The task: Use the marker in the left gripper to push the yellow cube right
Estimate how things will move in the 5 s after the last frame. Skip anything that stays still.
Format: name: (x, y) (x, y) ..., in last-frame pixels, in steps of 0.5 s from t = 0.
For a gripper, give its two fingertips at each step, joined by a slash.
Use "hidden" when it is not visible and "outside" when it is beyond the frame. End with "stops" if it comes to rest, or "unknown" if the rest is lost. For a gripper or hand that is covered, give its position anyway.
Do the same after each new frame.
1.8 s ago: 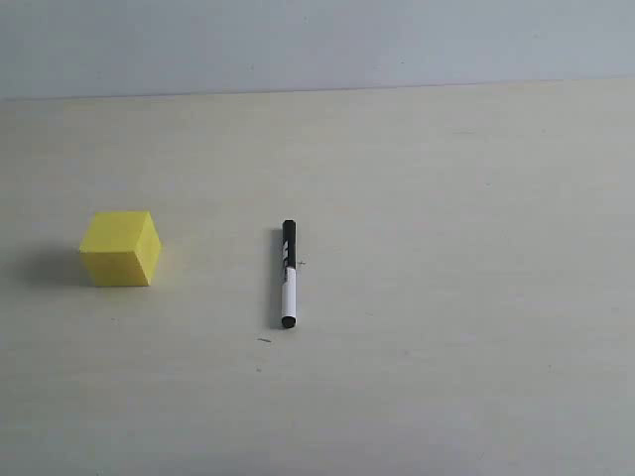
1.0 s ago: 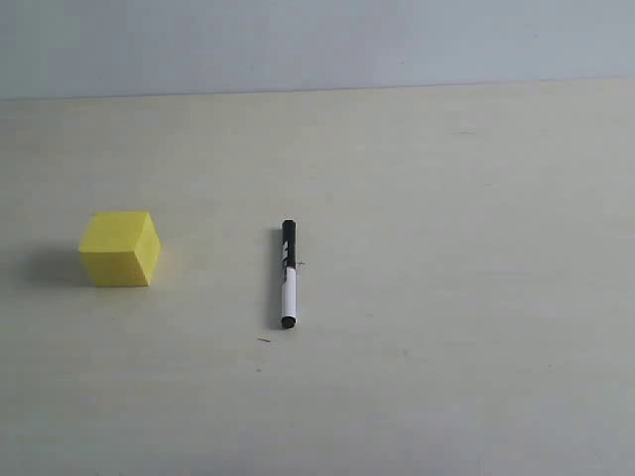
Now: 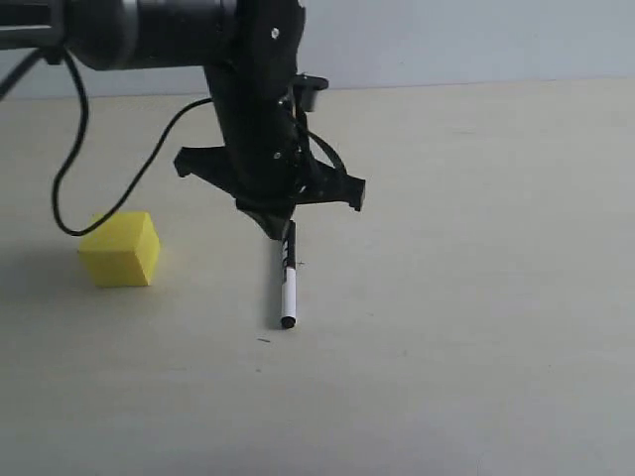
black and white marker: (289, 274) (289, 274) (289, 274) (287, 274) (286, 266) (162, 107) hidden (2, 213) (2, 234) (10, 251) (52, 250)
yellow cube: (120, 249) (120, 249) (120, 249) (120, 249) (120, 249) (120, 249) (120, 249) (120, 249) (120, 249) (128, 248) (166, 245)
robot's left gripper: (279, 235)/(280, 235) (276, 254)/(315, 264) (264, 269)/(310, 279) (254, 289)/(300, 300) (271, 292)/(289, 296) (15, 113)/(40, 122) outside outside outside outside outside

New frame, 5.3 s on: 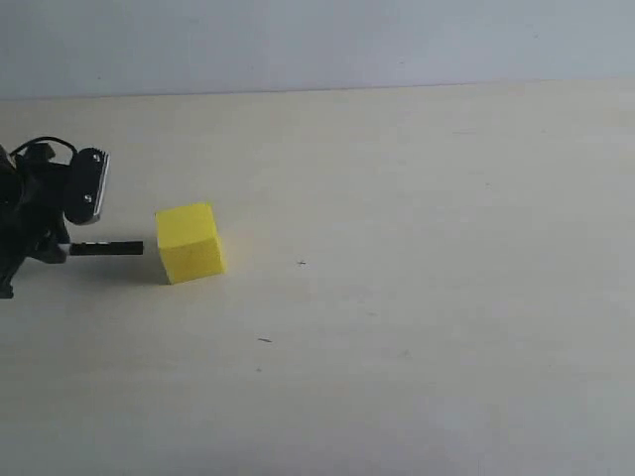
black and white marker: (77, 249) (81, 243) (84, 237) (85, 239) (116, 236) (173, 228) (139, 237) (150, 233) (194, 233) (237, 233) (248, 231)
yellow cube: (189, 243) (219, 238) (249, 233) (249, 233) (249, 233) (293, 234) (293, 234) (297, 234) (317, 235) (337, 236) (374, 235)
robot's left gripper: (61, 246)/(56, 262) (85, 252)/(81, 269) (68, 237)/(67, 253) (67, 238)/(64, 255) (101, 234)/(99, 250) (145, 229)/(142, 245) (121, 234)/(117, 250) (125, 229)/(122, 245) (212, 230)/(209, 247) (172, 230)/(170, 246) (248, 232)/(246, 249)

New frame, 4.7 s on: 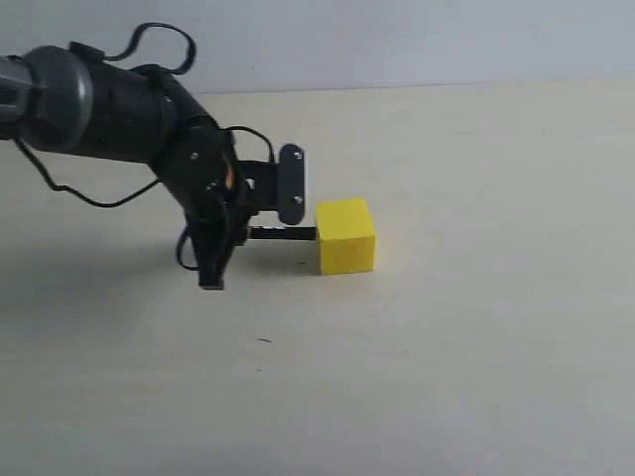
black and white marker: (254, 233) (244, 229) (345, 237) (330, 250) (354, 234) (341, 224) (328, 214) (315, 213) (304, 249) (303, 261) (304, 267)
yellow cube: (345, 236) (393, 234) (436, 239) (436, 239) (464, 234) (471, 234) (477, 233) (482, 233) stops
robot's left gripper: (241, 230)/(239, 247) (222, 230)/(220, 246) (324, 232)/(323, 250) (268, 241)/(268, 258) (337, 232)/(339, 249) (374, 257)/(375, 275) (306, 243)/(309, 261) (299, 226)/(316, 233) (294, 270)/(313, 269) (297, 277)/(316, 275) (295, 288)/(313, 288)

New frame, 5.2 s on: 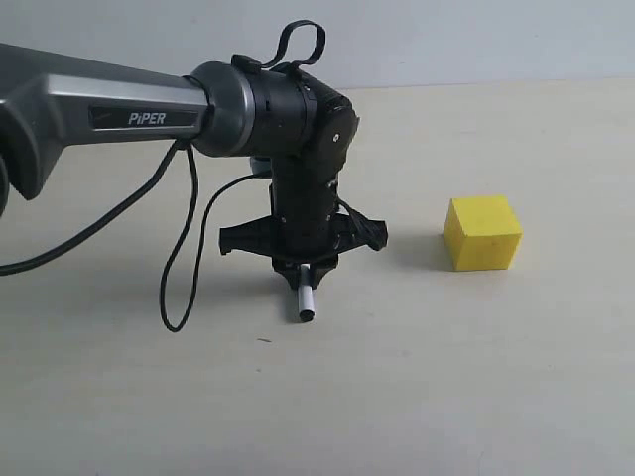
robot's left gripper: (294, 289)/(312, 288) (286, 290)/(305, 290) (260, 284)/(330, 288) (266, 180)/(337, 190) (312, 124)/(313, 124) (145, 97)/(145, 97) (112, 166)/(112, 166) outside outside outside outside

